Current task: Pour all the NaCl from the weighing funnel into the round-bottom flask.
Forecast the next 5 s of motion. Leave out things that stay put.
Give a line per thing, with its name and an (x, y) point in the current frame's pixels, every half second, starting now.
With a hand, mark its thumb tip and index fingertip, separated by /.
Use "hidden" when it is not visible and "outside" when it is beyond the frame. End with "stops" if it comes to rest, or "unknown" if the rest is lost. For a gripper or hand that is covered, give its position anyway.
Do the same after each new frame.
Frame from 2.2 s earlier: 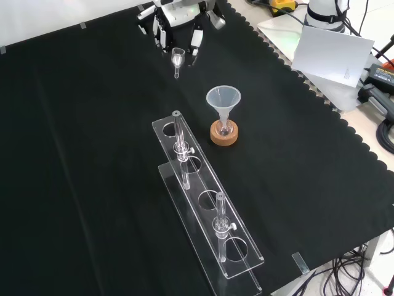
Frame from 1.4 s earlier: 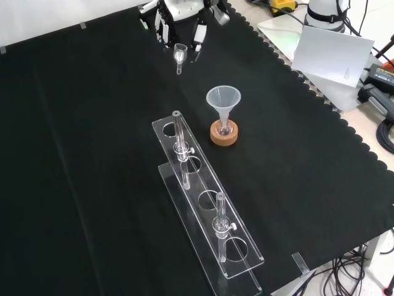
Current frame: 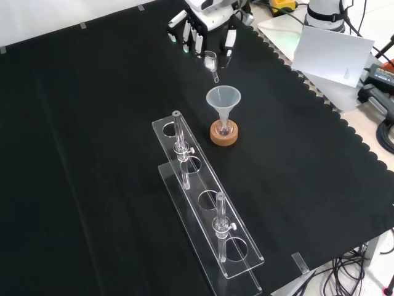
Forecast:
glass weighing funnel: (211, 64) (219, 65) (216, 66) (214, 67) (212, 69) (213, 69) (212, 69) (212, 70) (215, 72) stops
five-fingered robot hand: (223, 64)/(199, 59) (231, 65)/(208, 62) (227, 66)/(204, 64) (225, 67)/(202, 65) (223, 67)/(201, 67) (223, 67)/(201, 68) (221, 66)/(200, 68) (222, 66)/(201, 68) (225, 67)/(204, 68) stops

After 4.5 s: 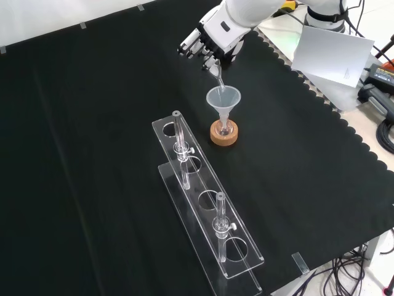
five-fingered robot hand: (225, 67)/(205, 68) (225, 66)/(206, 69) (224, 66)/(206, 69) (224, 66)/(206, 70) (223, 67)/(207, 71) (223, 67)/(207, 72) (223, 68)/(208, 75) (222, 68)/(208, 75) (221, 68)/(207, 76) (221, 69)/(208, 77) (219, 71)/(209, 80)

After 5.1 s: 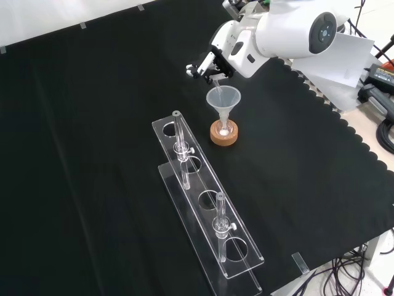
glass weighing funnel: (215, 77) (215, 78) (214, 78) (213, 78) (214, 79) (215, 80) (214, 76) (214, 73) (218, 76) (220, 76) (213, 68)
five-fingered robot hand: (219, 71)/(209, 81) (219, 72)/(209, 82) (217, 72)/(209, 83) (216, 72)/(209, 83) (217, 72)/(211, 84) (218, 73)/(213, 85) (217, 69)/(213, 80) (216, 66)/(214, 77) (220, 69)/(218, 80) (221, 70)/(219, 80) (216, 61)/(211, 70)

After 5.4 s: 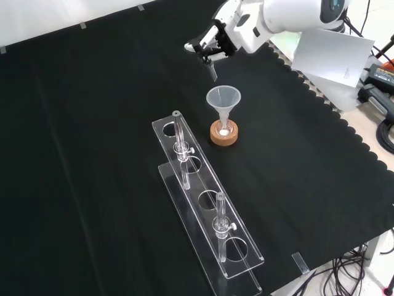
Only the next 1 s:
glass weighing funnel: (210, 65) (198, 63) (186, 61)
five-fingered robot hand: (214, 54)/(206, 62) (203, 52)/(192, 58) (193, 50)/(177, 54)

